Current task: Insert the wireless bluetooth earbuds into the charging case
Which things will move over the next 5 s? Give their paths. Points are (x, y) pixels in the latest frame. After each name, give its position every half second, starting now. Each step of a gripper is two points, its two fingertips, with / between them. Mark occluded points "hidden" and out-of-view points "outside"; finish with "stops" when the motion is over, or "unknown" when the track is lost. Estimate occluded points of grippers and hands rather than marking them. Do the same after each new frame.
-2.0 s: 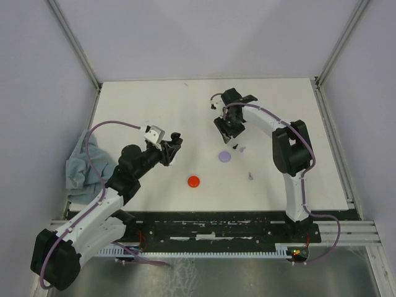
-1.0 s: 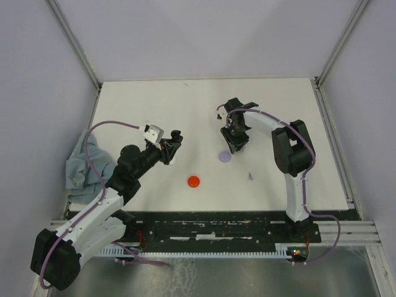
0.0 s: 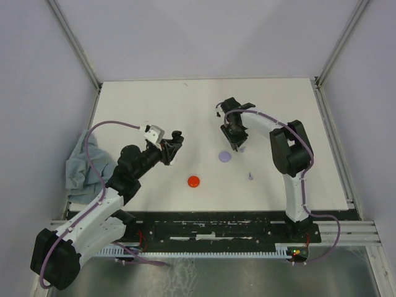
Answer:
black charging case: (177, 136) (178, 137) (185, 143) (192, 145) (198, 145) (199, 143) (200, 142) (200, 140) (200, 138) stops
black earbud: (236, 148) (236, 148) (234, 145) (227, 140) (220, 141) (211, 143) (206, 142) (204, 140) hidden hidden hidden
robot's left gripper: (177, 141)/(181, 143) (179, 141)/(182, 144) (185, 147)/(188, 150) (192, 147)/(194, 152) (200, 148)/(202, 153) (200, 144)/(202, 149) (201, 144)/(203, 149) (202, 142)/(204, 147) (202, 140)/(205, 145) stops
robot's right gripper: (234, 148)/(238, 146) (234, 148)/(237, 147) (233, 144)/(235, 143) (226, 136)/(229, 135) (220, 135)/(222, 134) (210, 141)/(212, 140) (206, 136)/(208, 135) (204, 135)/(206, 135) (203, 135)/(205, 134) (202, 135)/(206, 134) (202, 139)/(210, 136)

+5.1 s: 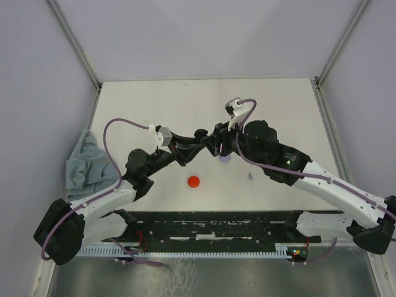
black charging case: (200, 136) (200, 141) (201, 146) (201, 147) (200, 147) (197, 148) (192, 151) (189, 152) stops
robot's left gripper: (203, 139)/(205, 143) (201, 144)/(203, 148) (205, 147)/(206, 151) (205, 146)/(206, 150) (204, 149)/(206, 151) (197, 153)/(200, 153) (192, 157)/(196, 155) (180, 157)/(195, 153) (163, 148)/(181, 145) (147, 147)/(167, 144) (151, 149)/(168, 148)
robot's right gripper: (202, 139)/(210, 135) (205, 139)/(216, 127) (195, 144)/(205, 135) (193, 148)/(201, 141) (198, 146)/(207, 139) (219, 146)/(234, 141) (228, 152)/(244, 147) (224, 157)/(239, 149) (220, 157)/(230, 146) (221, 158)/(228, 147) (222, 161)/(227, 152)

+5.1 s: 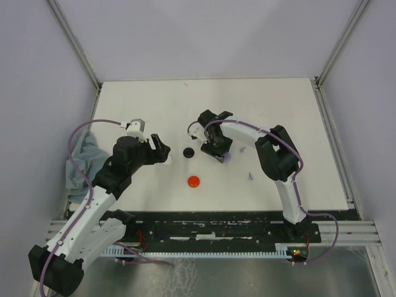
purple charging case: (225, 157) (224, 156) (221, 144) hidden hidden (211, 144) (210, 144) (210, 145) (208, 148) (207, 152) (207, 153)
robot's left gripper: (152, 149)/(169, 148) (166, 153)/(178, 152) (186, 153)/(197, 155) (198, 150)/(207, 153) (205, 147)/(212, 149) (209, 140)/(214, 142) (212, 140)/(216, 143) (212, 142)/(216, 144) (206, 146)/(209, 149) (205, 153)/(206, 157) (208, 154)/(209, 158)
robot's right gripper: (222, 161)/(227, 152) (220, 160)/(227, 152) (215, 144)/(225, 139) (209, 138)/(220, 136) (206, 138)/(217, 139) (208, 137)/(218, 138) (207, 137)/(217, 139) (207, 138)/(218, 140) (211, 132)/(225, 127) (210, 155)/(215, 142) (209, 157)/(210, 151)

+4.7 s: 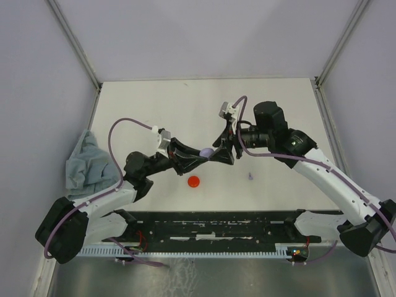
purple charging case: (207, 153) (207, 153) (209, 153) (208, 154) (208, 154) (208, 153) (208, 154) (207, 155) (205, 152) (192, 148) (188, 146)
robot's left gripper: (207, 154)/(208, 158) (209, 154)/(209, 158) (211, 153)/(211, 159) (212, 155)/(212, 161) (212, 156)/(212, 160) (211, 154)/(212, 159) (210, 156)/(211, 160) (209, 158)/(209, 162) (205, 156)/(207, 160) (191, 151)/(194, 155) (188, 149)/(191, 152)
robot's right gripper: (209, 157)/(213, 145) (209, 156)/(210, 152) (213, 156)/(213, 152) (211, 157)/(211, 153) (211, 157)/(212, 152) (211, 156)/(211, 151) (211, 156)/(214, 144) (212, 150)/(216, 138) (216, 144)/(226, 132) (241, 170)/(253, 164) (241, 169)/(254, 167)

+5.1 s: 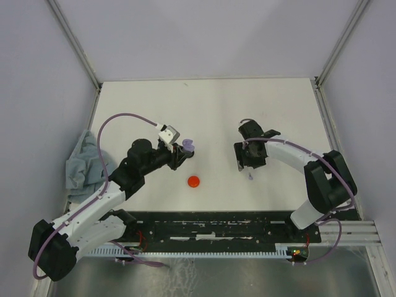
robot's left gripper: (188, 149)/(191, 152) (188, 149)/(191, 152) (188, 150)/(191, 153) (188, 150)/(191, 153) (189, 150)/(192, 153) (189, 150)/(192, 153) (190, 149)/(193, 152) (192, 151)/(195, 155) (196, 149)/(198, 154) stops
robot's right gripper: (240, 169)/(253, 167) (238, 172)/(250, 171) (235, 181)/(246, 179) (239, 173)/(251, 169) (248, 175)/(255, 171) (247, 179)/(252, 177) (248, 176)/(250, 175) (235, 154)/(237, 153) (218, 143)/(220, 142) (196, 141)/(199, 140) (191, 143)/(194, 142)

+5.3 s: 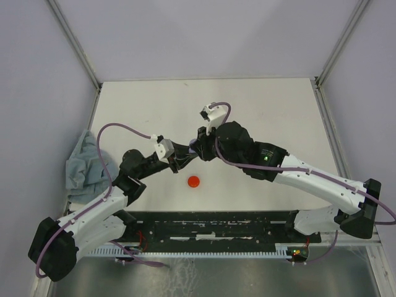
purple charging case: (194, 147) (194, 146) (192, 142) (186, 137) stops
robot's left gripper: (197, 148)/(199, 152) (197, 147)/(199, 152) (193, 144)/(196, 148) (186, 140)/(189, 143) stops
robot's right gripper: (193, 144)/(195, 143) (191, 146)/(198, 142) (197, 146)/(210, 139) (229, 137)/(243, 134) (234, 143)/(247, 139) (233, 142)/(245, 139) (233, 145)/(244, 143) (234, 152)/(243, 151) (234, 154)/(243, 153) (228, 152)/(237, 151) (238, 144)/(245, 141)

